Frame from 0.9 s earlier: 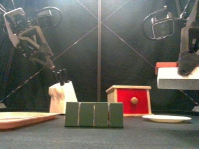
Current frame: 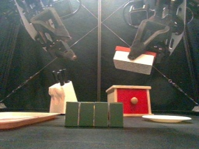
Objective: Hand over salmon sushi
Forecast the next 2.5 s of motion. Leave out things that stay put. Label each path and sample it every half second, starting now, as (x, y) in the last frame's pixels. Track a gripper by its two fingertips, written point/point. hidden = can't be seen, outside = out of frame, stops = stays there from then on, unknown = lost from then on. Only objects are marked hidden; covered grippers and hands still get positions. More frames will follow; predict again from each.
salmon sushi toy: (134, 60) (122, 52) (122, 50) (121, 49) stops
robot's left gripper: (78, 55)/(70, 35) (96, 53)/(90, 36) (110, 53)/(107, 35) (113, 54)/(112, 38) (113, 54)/(112, 38) (113, 55)/(111, 40)
robot's right gripper: (131, 50)/(133, 66) (121, 42)/(123, 59) (120, 39)/(122, 58) (119, 37)/(121, 56) (119, 37)/(121, 56) (120, 35)/(122, 60)

